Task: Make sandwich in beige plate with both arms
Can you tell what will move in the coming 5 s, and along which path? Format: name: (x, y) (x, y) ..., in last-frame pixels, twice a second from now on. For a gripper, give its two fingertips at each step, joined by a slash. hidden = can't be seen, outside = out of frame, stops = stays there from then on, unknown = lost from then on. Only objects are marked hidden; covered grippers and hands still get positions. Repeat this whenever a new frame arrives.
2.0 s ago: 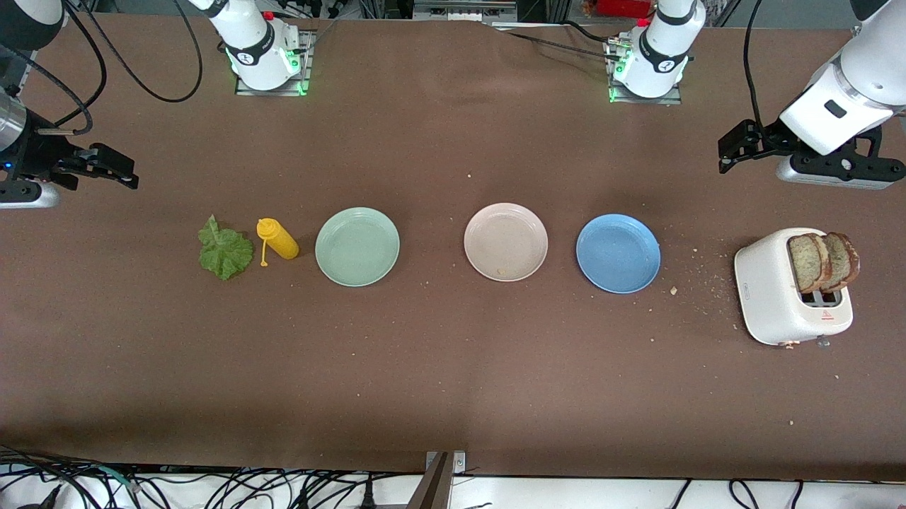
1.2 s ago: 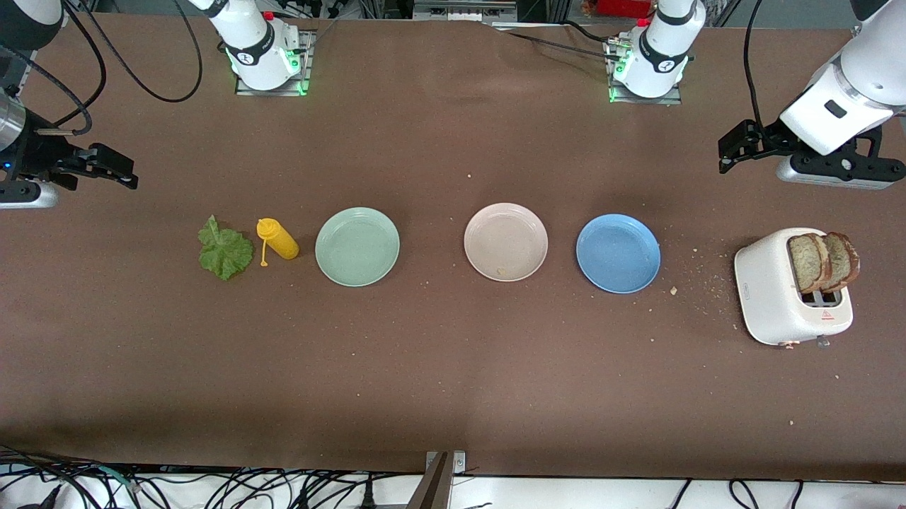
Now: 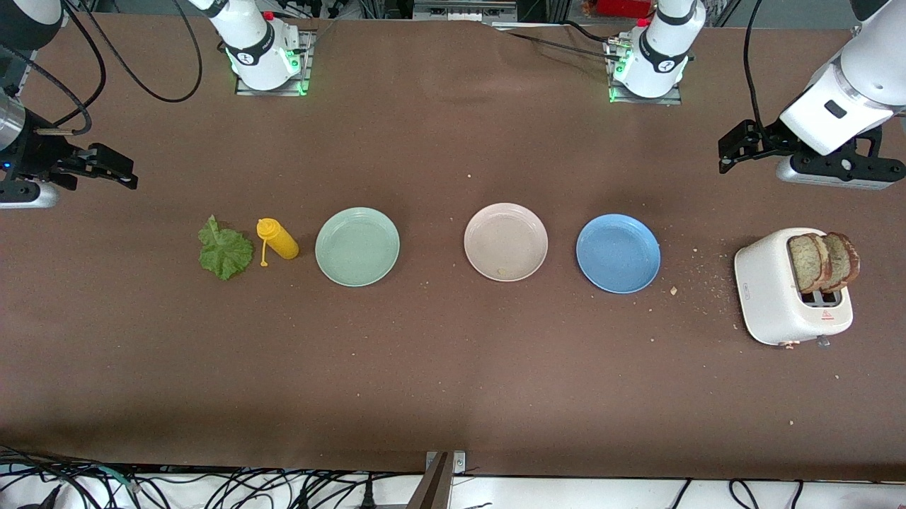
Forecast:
robot's left gripper: (723, 168)/(780, 174) (723, 168)/(780, 174) (723, 168)/(780, 174) (723, 168)/(781, 174) (724, 168)/(781, 174) (724, 168)/(781, 174) (724, 168)/(781, 174) (723, 169)/(780, 175) (725, 174)/(781, 179) (764, 203)/(815, 206) (801, 233)/(853, 232)

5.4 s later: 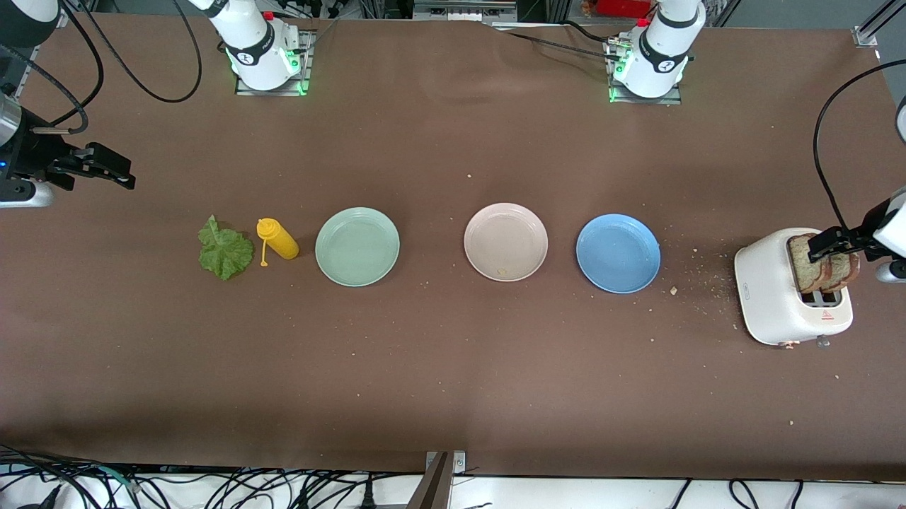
bread slice: (804, 264) (804, 264) (804, 264) (808, 264) (825, 258) (806, 252) (734, 242) (629, 231) (561, 227) (531, 232) (508, 237)
robot's left gripper: (812, 258)/(864, 256) (793, 265)/(840, 263) (796, 262)/(819, 261) (810, 259)/(815, 259) (841, 249)/(846, 248) (827, 239)/(833, 239) (744, 234)/(748, 235) (640, 231)/(643, 232) (572, 234)/(573, 235) (524, 245)/(525, 245) (520, 241)/(522, 241)

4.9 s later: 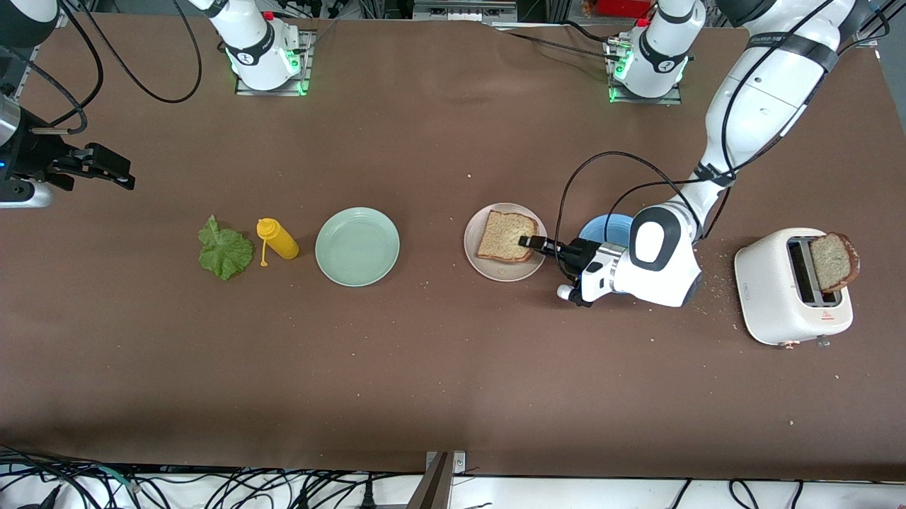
robot's left gripper: (520, 240)/(521, 241) (524, 242)/(532, 247) (539, 239)/(563, 255) (567, 239)/(600, 258) (639, 222)/(688, 240) (723, 207)/(781, 217) (729, 186)/(787, 194) (736, 177)/(794, 183) stops
robot's right gripper: (74, 186)/(130, 185) (75, 186)/(130, 185) (81, 190)/(135, 190) (87, 195)/(141, 193) (102, 212)/(145, 185) (128, 229)/(144, 191) (161, 227)/(164, 190) (184, 236)/(181, 198) (210, 248)/(203, 209) (241, 257)/(232, 219) (268, 262)/(258, 226)

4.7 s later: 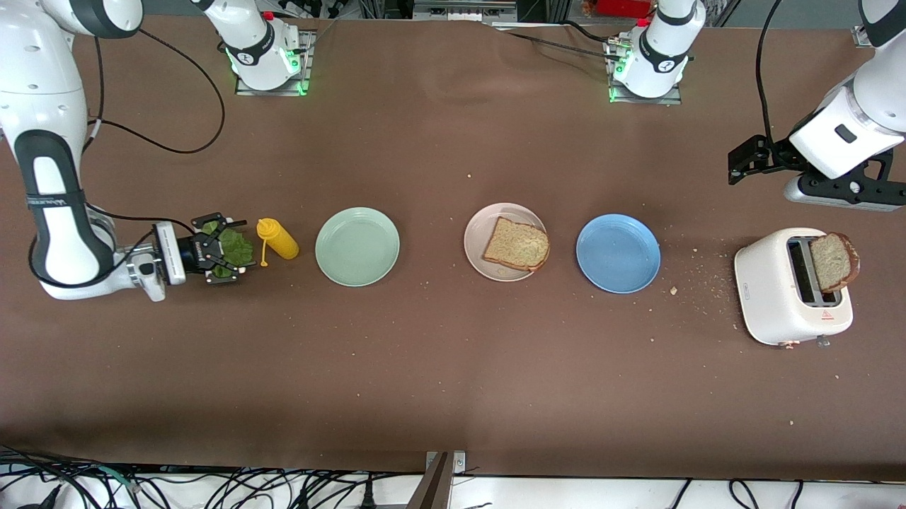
yellow mustard bottle: (279, 239) (279, 239) (279, 239) (285, 245) (277, 253) (304, 252) (340, 249) (385, 241) (417, 227) (432, 220) (444, 220)
robot's right gripper: (258, 260)/(248, 223) (273, 261)/(263, 225) (287, 259)/(275, 225) (292, 251)/(288, 237) (283, 252)/(281, 247) (279, 253)/(278, 250) (323, 242)/(323, 239) (370, 236)/(371, 232) (401, 227)/(402, 223) (428, 221)/(428, 218) (439, 220)/(440, 217)

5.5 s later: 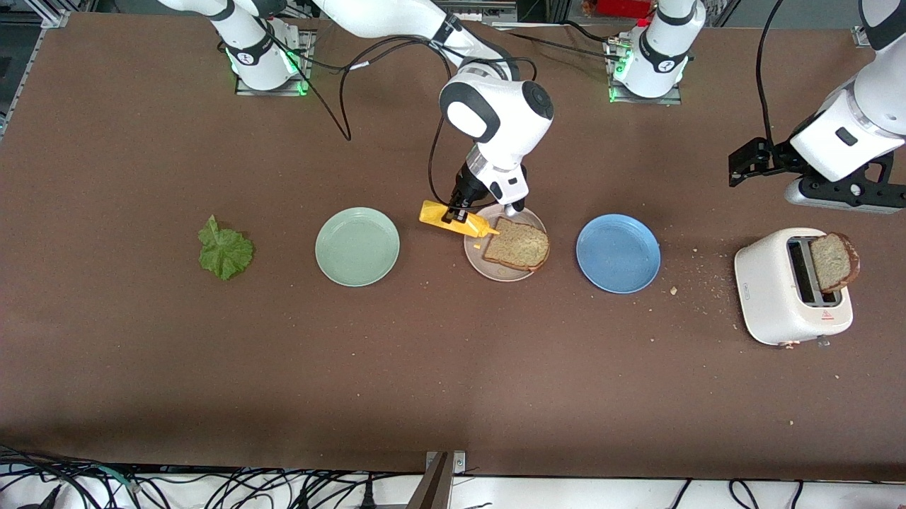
yellow mustard bottle: (456, 219) (451, 239) (448, 237) (445, 247) (411, 258) (341, 245) (296, 241) (281, 236) stops
robot's right gripper: (444, 221)/(445, 218) (440, 240)/(441, 238) (440, 236)/(441, 233) (432, 235)/(434, 232) (406, 249)/(408, 246) (341, 240)/(341, 237) (296, 237)/(295, 233) (286, 238)/(285, 234) (287, 236)/(286, 233) (294, 236)/(292, 233) (291, 244)/(286, 229)

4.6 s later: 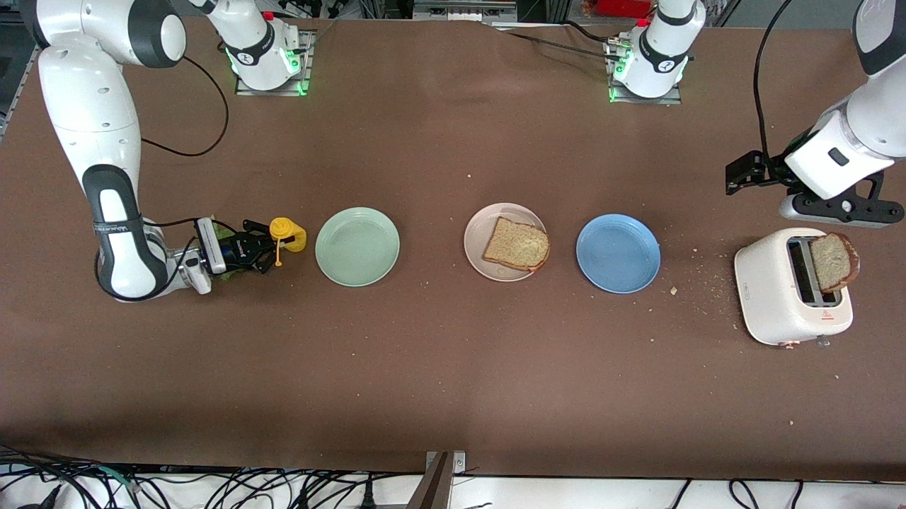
robot's left gripper: (730, 189)/(786, 195) (729, 189)/(785, 195) (729, 189)/(785, 195) (729, 189)/(785, 195) (729, 189)/(785, 195) (740, 205)/(796, 210) (748, 209)/(804, 213) stops
robot's right gripper: (294, 236)/(293, 233) (288, 249)/(280, 227) (229, 269)/(217, 229) (158, 271)/(172, 231) (145, 268)/(182, 247) (180, 264)/(221, 262) (196, 255)/(234, 254) (206, 255)/(238, 254) (221, 256)/(226, 256) (223, 256)/(225, 256) (207, 262)/(209, 261)

